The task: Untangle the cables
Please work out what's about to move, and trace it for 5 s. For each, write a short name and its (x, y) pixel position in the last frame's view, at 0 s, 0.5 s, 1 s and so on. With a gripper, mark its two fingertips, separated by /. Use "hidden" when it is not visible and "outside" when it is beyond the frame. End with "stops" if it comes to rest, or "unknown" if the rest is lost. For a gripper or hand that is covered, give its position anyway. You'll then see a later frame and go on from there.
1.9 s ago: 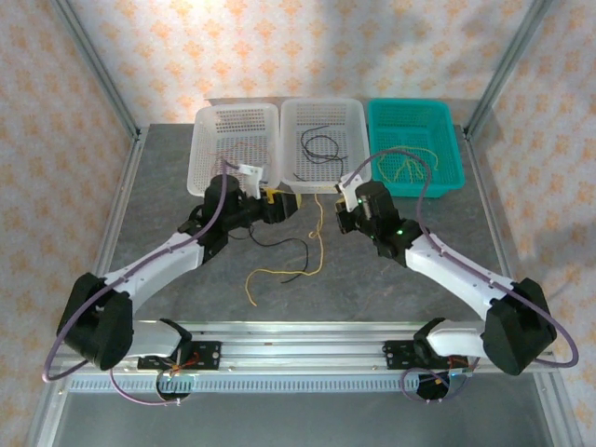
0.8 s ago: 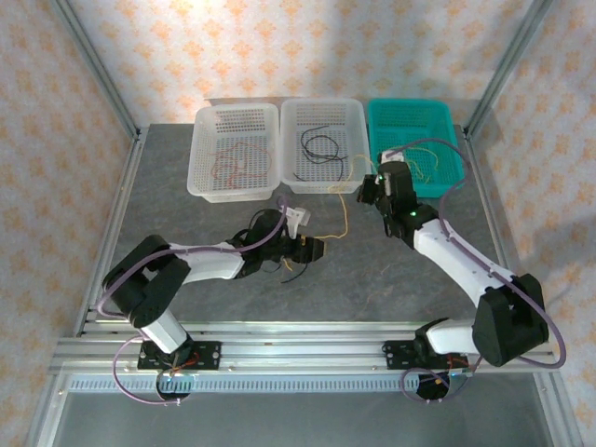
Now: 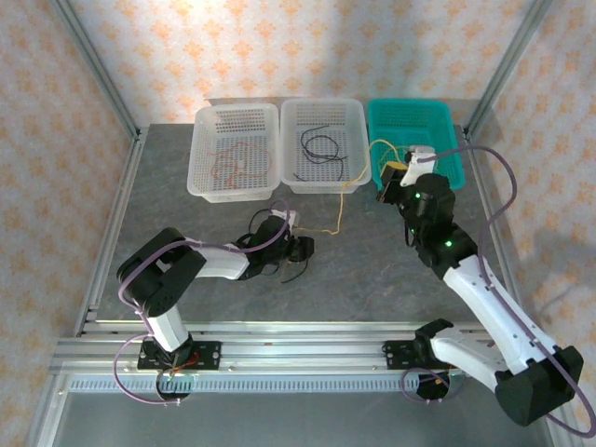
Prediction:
short yellow cable: (371, 160) (398, 159) (430, 151) (422, 152) (406, 156) (399, 144) (399, 158) (401, 166) stops
long yellow cable: (321, 226) (329, 226) (325, 241) (323, 249) (322, 257) stops
robot's left gripper: (297, 242)/(312, 243) (297, 242)/(312, 243) (297, 241)/(312, 242) (294, 241)/(310, 242) (294, 216)/(310, 217) (295, 195)/(312, 196) (314, 183)/(330, 184) (319, 178)/(335, 179) (286, 197)/(303, 198) (255, 220)/(270, 217) (236, 225)/(249, 220)
robot's right gripper: (390, 164)/(390, 164) (421, 160)/(421, 160) (457, 157)/(457, 157) (436, 156)/(437, 157) (429, 165)/(429, 165) (426, 150)/(427, 150) (416, 149)/(422, 152) (412, 155)/(424, 160) (378, 158)/(393, 158) (322, 213)/(334, 206) (308, 240)/(315, 234)

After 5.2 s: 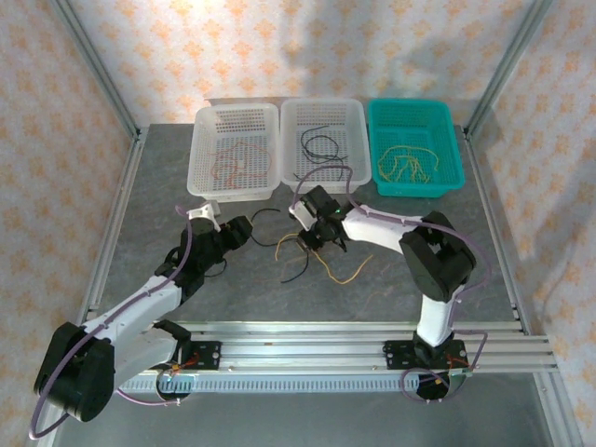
long yellow cable: (322, 259) (323, 257) (325, 254) (336, 235) (355, 218) (388, 175) (400, 150) (400, 147) stops
robot's left gripper: (236, 226)/(248, 220) (236, 225)/(248, 219) (239, 227)/(250, 221) (251, 211)/(263, 207) (275, 204)/(288, 202) (307, 173)/(319, 171) (334, 153)/(347, 152) (344, 135)/(358, 134) (333, 153)/(347, 152) (310, 173)/(324, 173) (277, 204)/(291, 203)
robot's right gripper: (303, 243)/(310, 237) (299, 243)/(304, 239) (300, 237)/(300, 237) (320, 202)/(320, 202) (352, 183)/(352, 183) (404, 126)/(404, 126) (406, 91)/(406, 91) (405, 98)/(413, 99) (404, 98)/(418, 101) (410, 112)/(425, 118) (364, 167)/(379, 168)

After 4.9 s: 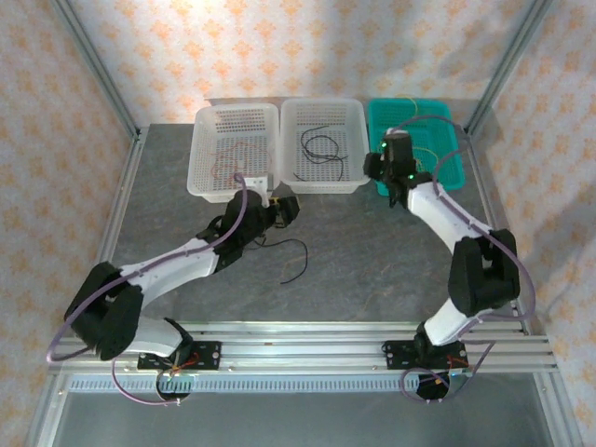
black cable: (279, 244) (279, 244) (279, 244) (279, 244) (282, 239) (294, 216) (306, 192) (319, 164) (327, 141) (324, 152) (323, 152)
robot's left gripper: (282, 199)/(296, 199) (238, 229)/(251, 224) (224, 231)/(234, 223) (224, 233)/(235, 225) (226, 234)/(237, 226) (231, 221)/(243, 215) (235, 196)/(249, 192) (255, 181)/(271, 179) (276, 164)/(292, 162) (303, 167)/(319, 168) (335, 156)/(352, 159)
robot's right gripper: (372, 161)/(387, 163) (315, 212)/(329, 208) (295, 244)/(306, 236) (292, 248)/(303, 240) (294, 247)/(299, 243) (299, 242)/(299, 242) (311, 208)/(311, 208) (344, 162)/(344, 162) (340, 135)/(341, 135) (360, 133)/(370, 135) (398, 129)/(407, 135)

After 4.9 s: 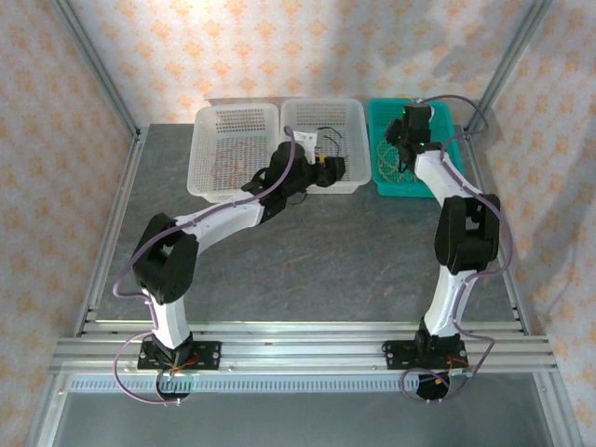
short yellow cable: (402, 168) (402, 168) (402, 168) (402, 168) (402, 168) (402, 168) (402, 168) (402, 168) (401, 168) (402, 172) (406, 196)
long yellow cable: (399, 145) (399, 145) (399, 145) (399, 145) (399, 145) (399, 145) (399, 145) (398, 145) (398, 145) (399, 150) (406, 172)
teal plastic basket: (414, 146) (414, 146) (414, 146) (414, 146) (414, 146) (414, 146) (414, 146) (414, 146) (413, 146) (414, 151) (420, 174)
robot's left gripper: (326, 158)/(343, 160) (340, 157)/(357, 160) (333, 159)/(351, 162) (328, 163)/(346, 165) (324, 166)/(342, 168) (308, 172)/(326, 174) (302, 177)/(320, 179) (302, 177)/(320, 180) (302, 178)/(320, 180) (302, 181)/(319, 183) (301, 186)/(318, 188)
robot's right gripper: (394, 129)/(403, 134) (401, 126)/(412, 135) (398, 121)/(409, 132) (391, 125)/(400, 135) (393, 129)/(396, 132) (403, 112)/(403, 112) (405, 110)/(409, 112) (385, 136)/(391, 140) (381, 145)/(389, 150) (383, 152)/(391, 156) (392, 175)/(400, 179)

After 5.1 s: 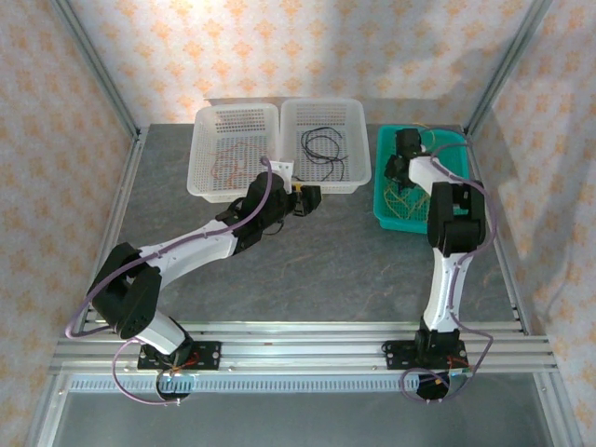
short yellow cable: (407, 201) (407, 201) (407, 201) (408, 199) (411, 197) (411, 197) (411, 197) (411, 197) (411, 197) (408, 182) (405, 170)
long yellow cable: (408, 177) (408, 177) (408, 177) (408, 176) (409, 170) (410, 177) (410, 181) (411, 181) (411, 182) (408, 168) (404, 156)
teal plastic basket: (421, 179) (421, 179) (421, 179) (422, 177) (424, 176) (424, 176) (424, 176) (424, 176) (424, 176) (419, 163) (417, 152)
robot's left gripper: (301, 186)/(318, 188) (318, 175)/(336, 179) (327, 174)/(345, 178) (327, 175)/(345, 179) (319, 181)/(337, 185) (316, 184)/(334, 188) (304, 191)/(323, 195) (228, 199)/(261, 195) (170, 216)/(202, 201) (174, 215)/(206, 202) (161, 215)/(194, 200)
robot's right gripper: (393, 173)/(402, 178) (405, 158)/(414, 163) (404, 155)/(412, 160) (406, 158)/(408, 159) (413, 144)/(413, 144) (417, 168)/(417, 168) (412, 169)/(423, 176) (420, 171)/(442, 186) (434, 211)/(455, 235) (417, 200)/(435, 222) (412, 182)/(433, 200)

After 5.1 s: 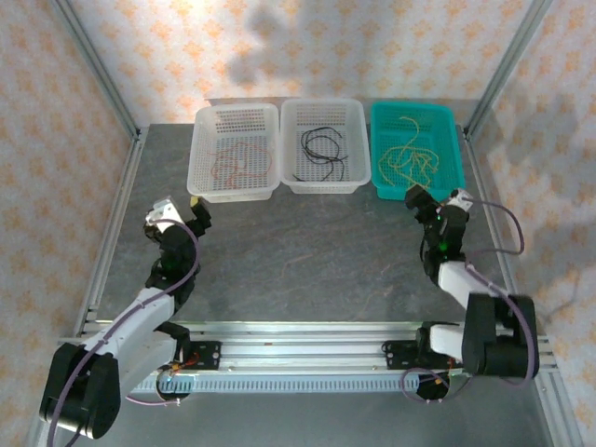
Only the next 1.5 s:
robot's left gripper: (158, 214)/(191, 200) (155, 225)/(189, 215) (163, 210)/(196, 202) (161, 211)/(194, 201)
robot's right gripper: (417, 187)/(439, 205) (417, 203)/(446, 216) (402, 204)/(433, 211) (405, 201)/(436, 209)

